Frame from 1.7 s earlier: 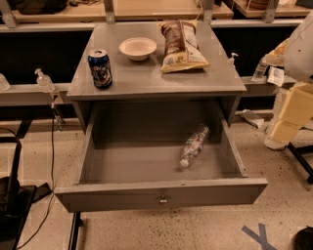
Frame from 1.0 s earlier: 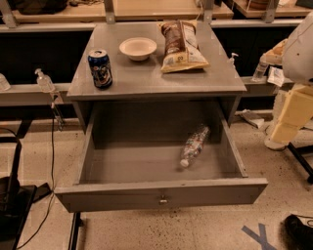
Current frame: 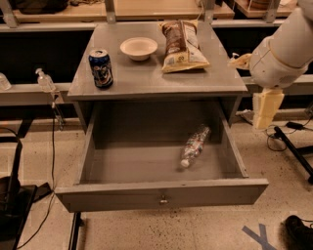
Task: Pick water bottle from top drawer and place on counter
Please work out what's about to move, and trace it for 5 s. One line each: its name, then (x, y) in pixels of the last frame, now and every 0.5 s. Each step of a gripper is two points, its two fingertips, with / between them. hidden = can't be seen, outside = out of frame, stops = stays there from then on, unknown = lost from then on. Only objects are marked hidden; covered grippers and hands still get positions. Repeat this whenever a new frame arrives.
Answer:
robot gripper with yellow fingers: (228, 64)/(259, 129) (224, 76)/(249, 133) (221, 81)/(245, 134) (210, 92)/(246, 135) (202, 101)/(246, 137) (195, 111)/(244, 139) (189, 116)/(240, 141) (180, 121)/(232, 143) (170, 133)/(224, 146) (167, 134)/(221, 148) (169, 139)/(221, 152)

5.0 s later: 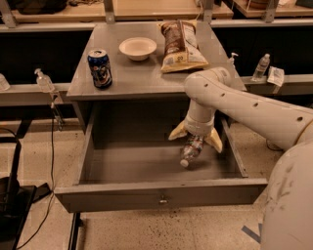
clear plastic water bottle: (195, 145) (196, 145) (197, 145) (199, 142) (202, 135) (207, 130) (210, 125) (211, 119) (213, 112) (215, 105) (215, 101)
robot gripper with yellow fingers: (169, 139)/(221, 152) (179, 145)/(216, 156) (185, 146)/(211, 156) (188, 145)/(208, 152) (189, 138)/(210, 146) (195, 134)/(215, 143) (196, 129)/(217, 139) (196, 124)/(217, 134) (198, 117)/(218, 128) (199, 111)/(220, 122) (198, 107)/(220, 119)

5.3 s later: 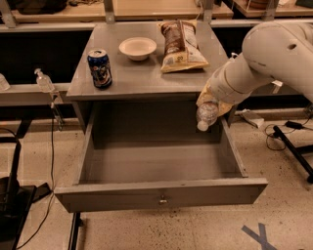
clear plastic water bottle: (214, 99) (216, 95) (217, 93) (217, 83) (218, 69) (210, 69) (200, 76) (200, 76) (200, 72) (194, 74) (196, 75)
robot gripper with yellow fingers: (197, 104)/(219, 116) (199, 100)/(221, 113) (200, 98)/(222, 111) (202, 86)/(220, 100) (202, 69)/(217, 86) (196, 65)/(207, 84) (189, 70)/(195, 90) (189, 69)/(195, 90) (188, 65)/(195, 87) (183, 48)/(202, 89) (183, 41)/(207, 93)

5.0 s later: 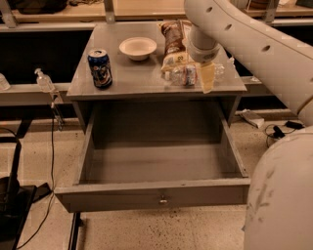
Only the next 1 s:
robot gripper with yellow fingers: (183, 41)/(207, 93) (198, 40)/(217, 93) (226, 37)/(240, 94)

